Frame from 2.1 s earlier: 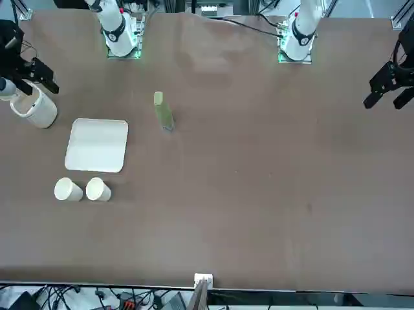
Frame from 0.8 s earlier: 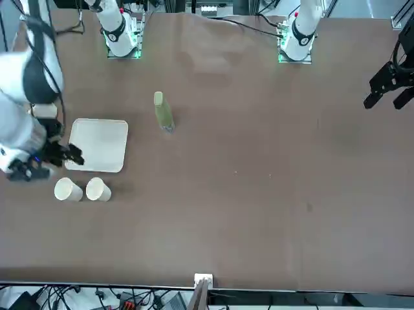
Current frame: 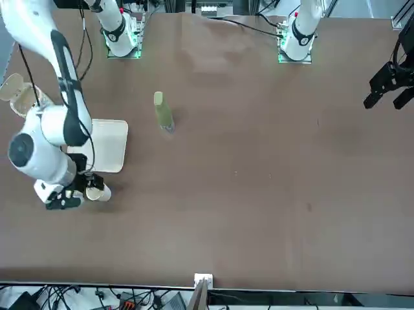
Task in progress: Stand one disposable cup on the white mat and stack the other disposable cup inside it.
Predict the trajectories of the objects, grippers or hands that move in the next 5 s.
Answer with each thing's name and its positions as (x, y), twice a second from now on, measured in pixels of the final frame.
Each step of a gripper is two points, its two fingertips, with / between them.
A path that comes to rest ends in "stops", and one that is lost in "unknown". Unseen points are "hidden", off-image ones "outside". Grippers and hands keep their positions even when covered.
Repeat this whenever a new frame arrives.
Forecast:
white disposable cup: (98, 190) (98, 190) (99, 190) (97, 187) (87, 173) (81, 153) (83, 144) stops
left gripper: (103, 188)/(82, 191) (110, 191)/(91, 193) (112, 189)/(97, 191) (107, 185)/(101, 186) (95, 170)/(89, 171) (94, 150)/(88, 152) (96, 141)/(91, 143) (96, 142)/(90, 143) (96, 143)/(86, 143) (85, 138)/(71, 139) (72, 158)/(58, 158)

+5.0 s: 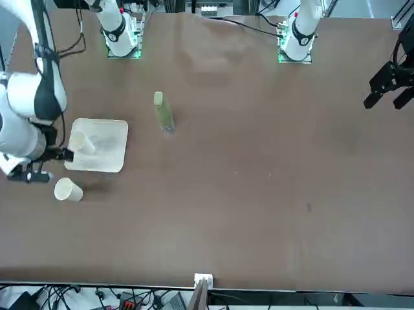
white disposable cup: (68, 190) (68, 190) (69, 190) (69, 191) (69, 186) (66, 168) (63, 149) (64, 139) (68, 138) (76, 139) (81, 142)
left gripper: (72, 158)/(58, 158) (80, 184)/(66, 185) (80, 185)/(69, 187) (80, 186)/(72, 188) (79, 182)/(73, 184) (76, 163)/(69, 165) (72, 144)/(65, 145) (72, 134)/(65, 135) (75, 132)/(69, 133) (79, 131)/(70, 132) (75, 133)/(58, 132)

